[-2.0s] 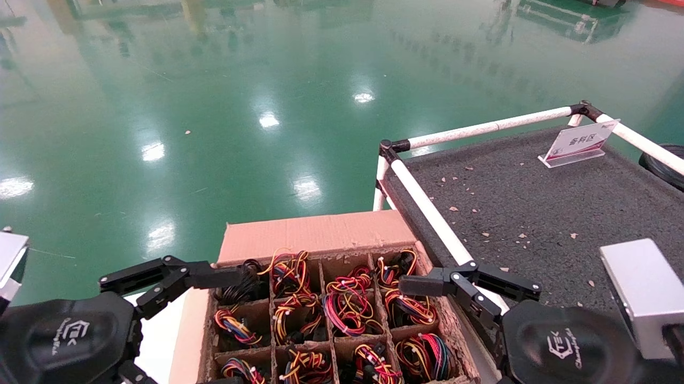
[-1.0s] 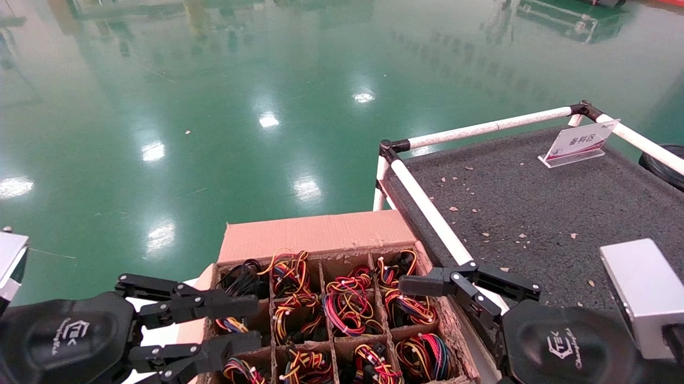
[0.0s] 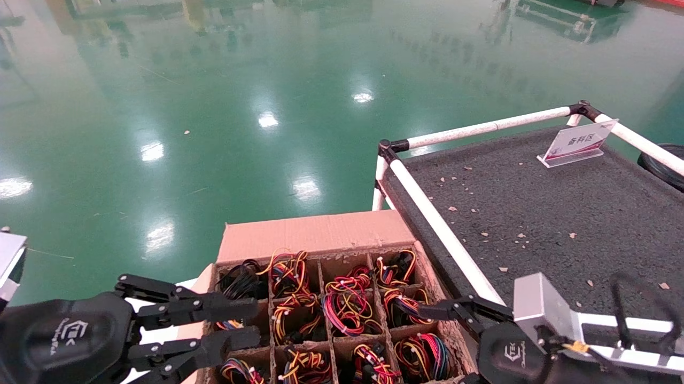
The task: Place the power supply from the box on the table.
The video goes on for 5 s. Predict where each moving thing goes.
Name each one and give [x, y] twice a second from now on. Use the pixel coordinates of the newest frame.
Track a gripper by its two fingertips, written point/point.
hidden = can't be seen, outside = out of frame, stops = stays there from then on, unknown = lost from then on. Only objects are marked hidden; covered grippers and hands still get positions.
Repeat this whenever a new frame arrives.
grey power supply with coloured cables: [370, 370] [370, 370] [370, 370] [370, 370] [371, 305] [372, 197] [381, 110] [423, 111] [453, 115] [439, 134] [424, 153]
robot's left gripper: [203, 331]/[204, 318] [198, 349]/[201, 304] [185, 373]/[192, 289] [178, 383]/[186, 284] stops
robot's right gripper: outside/[418, 332] outside/[408, 356] outside/[386, 352] outside/[378, 365] [362, 363]/[365, 356] [370, 218]/[373, 215] [400, 60]/[403, 59] [436, 56]/[439, 55] [457, 83]/[461, 83] [436, 95]/[439, 95] [415, 107]/[418, 107]

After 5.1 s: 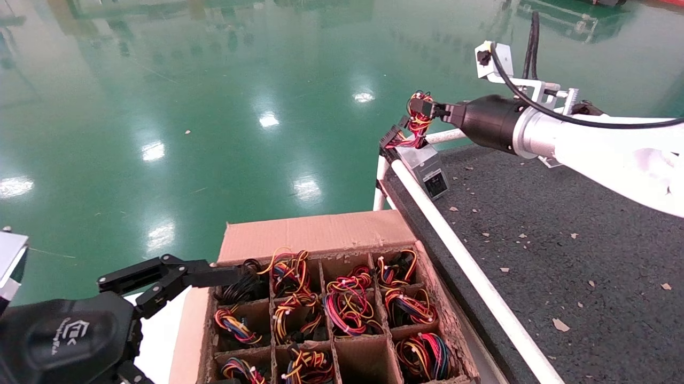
grey power supply with coloured cables: [421, 157] [427, 158] [439, 157] [445, 157] stops
robot's right gripper: [414, 110]/[417, 110] [430, 118]/[433, 118] [458, 112]/[461, 112] [460, 113]/[464, 113] [457, 113]/[470, 114] [465, 114]/[494, 112] [456, 119]/[490, 116] [437, 133]/[469, 126] [417, 172]/[445, 151] [397, 283]/[415, 226] outside/[399, 335]

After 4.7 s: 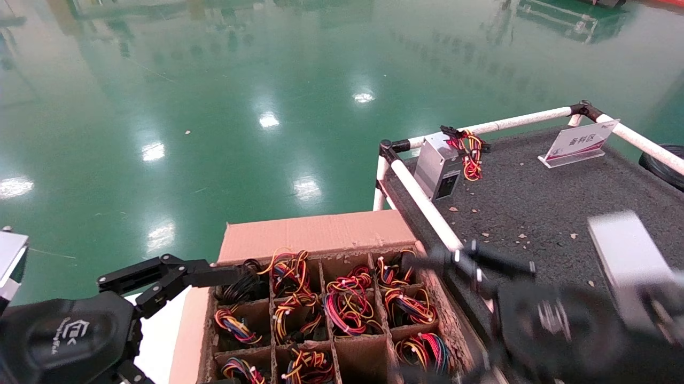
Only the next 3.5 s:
robot's right gripper: [396, 364]/[404, 280] outside/[399, 334] outside/[400, 318] outside/[400, 314] stops

